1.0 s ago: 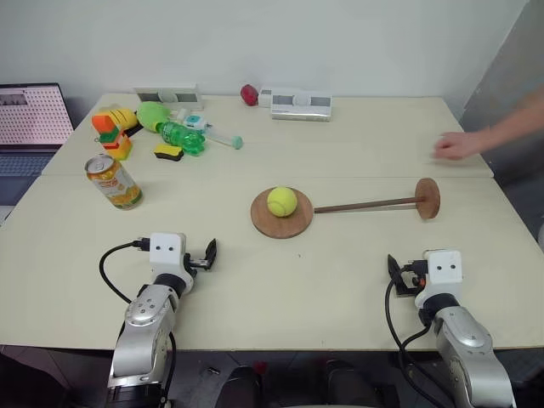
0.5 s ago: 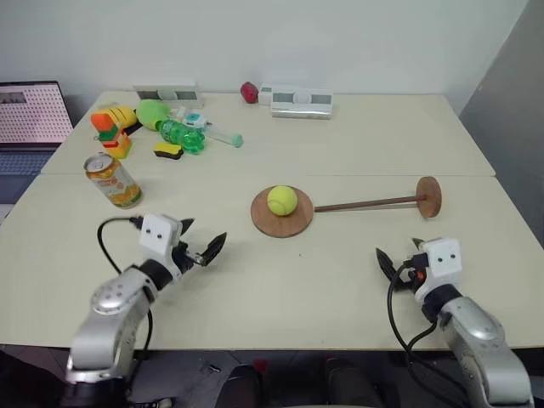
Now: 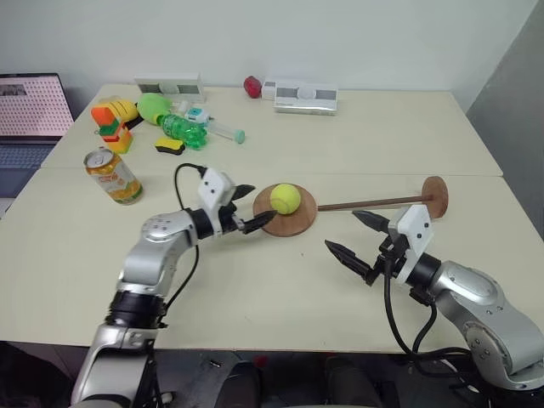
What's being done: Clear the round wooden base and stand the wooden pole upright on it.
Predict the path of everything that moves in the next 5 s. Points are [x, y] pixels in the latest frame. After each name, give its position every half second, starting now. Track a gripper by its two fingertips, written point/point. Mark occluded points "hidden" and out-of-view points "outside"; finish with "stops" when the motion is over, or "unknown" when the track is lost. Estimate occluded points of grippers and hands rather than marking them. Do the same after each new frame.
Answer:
yellow tennis ball: [284, 199] [284, 199] [278, 194] [254, 187] [216, 184] [178, 181] stops
wooden pole with disc end: [394, 200] [394, 200] [394, 200] [394, 200] [394, 200] [394, 200] [394, 200] [394, 200] [394, 198] [394, 196] [394, 181]
left gripper: [277, 212]/[255, 187] [292, 210]/[275, 186] [293, 202]/[276, 181] [268, 187]/[248, 173] [230, 174]/[204, 167] [193, 160]/[160, 161] [243, 189]/[215, 173] [307, 230]/[289, 193] stops
right gripper: [325, 241]/[352, 212] [329, 237]/[360, 212] [326, 223]/[360, 200] [317, 221]/[347, 194] [305, 224]/[331, 194] [293, 228]/[315, 194] [328, 212]/[346, 198] [373, 191]/[385, 204] [383, 186]/[392, 198] [389, 186]/[398, 196] [393, 172]/[400, 181]

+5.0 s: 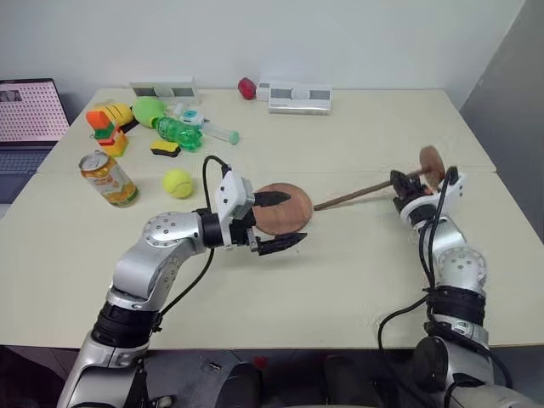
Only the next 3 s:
wooden pole with disc end: [394, 181] [361, 114] [303, 123] [297, 127] [286, 133] [276, 135] [273, 134]
left gripper: [308, 234]/[292, 196] [266, 230]/[238, 205] [256, 236]/[222, 219] [252, 235]/[218, 218] stops
right gripper: [393, 172]/[400, 181] [347, 111]/[353, 115] [286, 127]/[294, 123] [281, 132]/[289, 127] [271, 139]/[278, 133] [264, 163]/[276, 151] [264, 190]/[280, 172]

